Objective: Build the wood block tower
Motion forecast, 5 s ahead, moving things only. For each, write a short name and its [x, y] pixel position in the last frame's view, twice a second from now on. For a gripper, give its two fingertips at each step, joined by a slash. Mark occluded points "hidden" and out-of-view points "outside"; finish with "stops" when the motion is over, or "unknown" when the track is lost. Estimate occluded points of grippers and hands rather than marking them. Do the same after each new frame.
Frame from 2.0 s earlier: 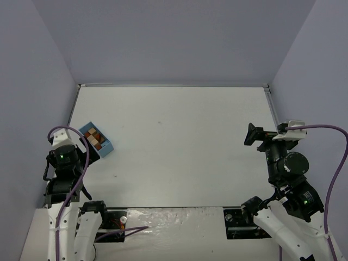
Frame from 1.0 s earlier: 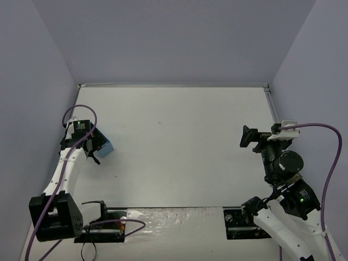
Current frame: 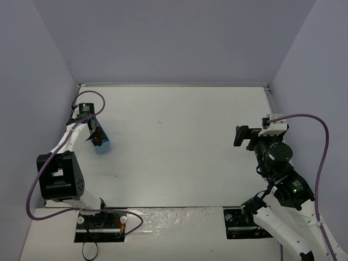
blue plastic box: [99, 136] [120, 136] [125, 137] stops
red-orange wooden cube: hidden hidden hidden hidden [168, 131] [185, 131] [200, 132] [209, 133] stops
red-orange wooden cube: [98, 143] [118, 142] hidden [133, 151] stops
robot's left gripper: [90, 137]/[90, 137] [111, 132]/[111, 132] [121, 134]/[129, 138] [119, 125]/[138, 127] [122, 133]/[140, 132] [120, 131]/[138, 130] [119, 131]/[137, 131] [119, 132]/[136, 132] [117, 133]/[134, 133] stops
robot's right gripper: [236, 127]/[260, 125] [234, 127]/[258, 126] [234, 130]/[257, 128] [230, 131]/[253, 130] [228, 131]/[251, 130] [196, 127]/[214, 127] [195, 129]/[212, 129] [194, 130]/[211, 131] [195, 131]/[212, 133] [196, 133]/[213, 134] [198, 134]/[214, 135]

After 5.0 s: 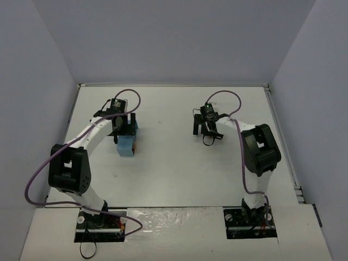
tan wooden cube: [133, 146] [133, 146] [137, 146] [140, 147] [140, 147] [141, 147] stops
robot's left gripper: [116, 135]/[132, 135] [118, 133]/[133, 133] [120, 133]/[136, 131] [121, 134]/[138, 132] [121, 129]/[139, 128] [126, 136]/[143, 135] [125, 135]/[138, 135] stops
robot's right gripper: [197, 134]/[214, 135] [198, 132]/[215, 133] [200, 128]/[217, 130] [201, 130]/[218, 132] [202, 129]/[219, 131] [202, 130]/[219, 132] stops

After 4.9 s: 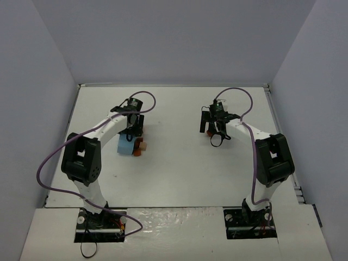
blue plastic box: [128, 137] [130, 138] [132, 140] [128, 140] [125, 138] [128, 140] [126, 138] [117, 132] [127, 126] [125, 119] [124, 123]
tan wooden cube: [142, 146] [147, 147] [147, 147] [147, 147] [147, 147] [150, 147] stops
tan wooden cube: [141, 130] [144, 131] hidden [147, 130] stops
red-brown wooden cube: [137, 145] [140, 145] [141, 145] [141, 145] [141, 145] [144, 146] stops
red-brown wooden cube: [140, 140] [142, 141] hidden [144, 141] [145, 141] [147, 141] stops
robot's left gripper: [123, 133]/[135, 135] [125, 134]/[137, 136] [126, 135]/[138, 139] [122, 135]/[134, 138] [123, 134]/[135, 137] [119, 135]/[131, 138] [119, 136]/[131, 139] [110, 131]/[123, 131] [121, 126]/[129, 124] [118, 122]/[125, 117] [118, 125]/[124, 118]
robot's right gripper: [204, 131]/[221, 133] [204, 130]/[221, 132] [204, 130]/[221, 132] [204, 130]/[221, 132] [204, 130]/[221, 132] [204, 130]/[221, 132] [204, 129]/[222, 131] [205, 127]/[222, 129] [205, 121]/[223, 124] [205, 122]/[223, 124] [205, 124]/[223, 126]

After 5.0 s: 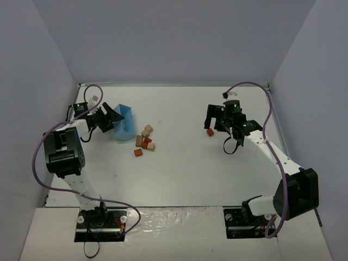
blue plastic box: [125, 122] [117, 125] [109, 126] [108, 119] [102, 111] stops
robot's left gripper: [118, 125]/[124, 118] [108, 133]/[118, 123] [98, 129]/[107, 124] [101, 120]/[101, 120] [88, 111]/[98, 108] [95, 112]/[113, 108] [97, 145]/[115, 141] [98, 153]/[116, 149] [98, 152]/[115, 148] [98, 152]/[115, 148] [104, 151]/[122, 148]
robot's right gripper: [205, 124]/[223, 126] [205, 125]/[223, 126] [205, 125]/[223, 127] [206, 126]/[224, 127] [206, 116]/[225, 118] [170, 125]/[183, 118] [155, 146]/[161, 138] [149, 150]/[154, 142] [151, 147]/[153, 144] [167, 144]/[169, 141] [171, 140]/[174, 138]

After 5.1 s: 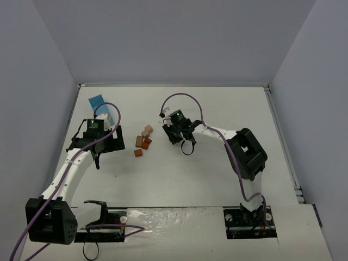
tan wooden cube: [148, 129] [148, 129] [149, 129] [149, 130] hidden hidden hidden hidden [185, 145] [185, 145] hidden
robot's left gripper: [106, 148]/[123, 146] [104, 148]/[121, 145] [102, 153]/[120, 150] stops
robot's right gripper: [171, 140]/[174, 137] [157, 121]/[165, 116] [143, 125]/[152, 120] [144, 128]/[150, 125] [155, 130]/[159, 128] [166, 124]/[169, 122] [180, 144]/[183, 141] [180, 149]/[183, 146] [179, 149]/[188, 140] [183, 150]/[190, 144] [184, 148]/[187, 145]

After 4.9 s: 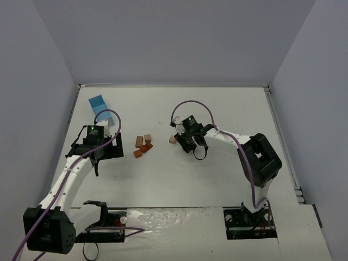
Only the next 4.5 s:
robot's right gripper: [185, 149]/[188, 146] [182, 145]/[184, 142] [178, 146]/[180, 143] [178, 145]/[180, 142] [177, 145]/[179, 141] [177, 149]/[181, 141] [166, 133]/[172, 123] [148, 139]/[152, 129] [144, 138]/[147, 130] [145, 140]/[147, 135]

